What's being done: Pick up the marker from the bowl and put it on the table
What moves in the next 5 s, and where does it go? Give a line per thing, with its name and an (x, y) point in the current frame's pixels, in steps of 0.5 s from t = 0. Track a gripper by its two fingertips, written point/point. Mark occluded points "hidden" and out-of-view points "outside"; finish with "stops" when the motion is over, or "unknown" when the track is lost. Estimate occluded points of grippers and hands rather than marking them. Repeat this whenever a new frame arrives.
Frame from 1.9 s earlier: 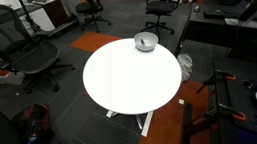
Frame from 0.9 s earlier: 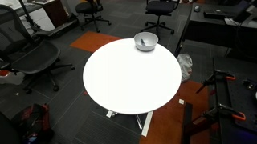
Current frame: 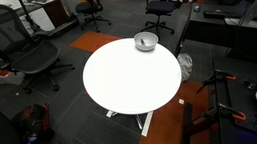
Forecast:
gripper: outside/(177, 6) (168, 5)/(158, 10) (158, 12)/(146, 16) (153, 19)/(141, 22) (152, 25)/(140, 27) (151, 31)/(140, 33) (152, 36)/(141, 38) (152, 38)/(141, 40) (152, 40)/(141, 42) (149, 42)/(142, 44) (146, 42)/(144, 42)

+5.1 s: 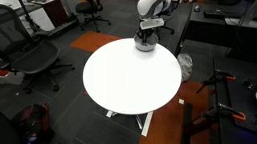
teal marker: (145, 44) (145, 40) (147, 32) (150, 34) (153, 44) (157, 55) (156, 60) (155, 64) (156, 67) stops
gripper: (146, 42)/(144, 42) (144, 36)/(141, 37) (145, 27)/(143, 28) (148, 26)/(145, 27) (150, 40)/(147, 42) (154, 51)/(152, 53) (153, 56)/(151, 58) (153, 58)/(150, 61) (152, 47)/(145, 55) (153, 33)/(144, 41) (167, 23)/(159, 34)

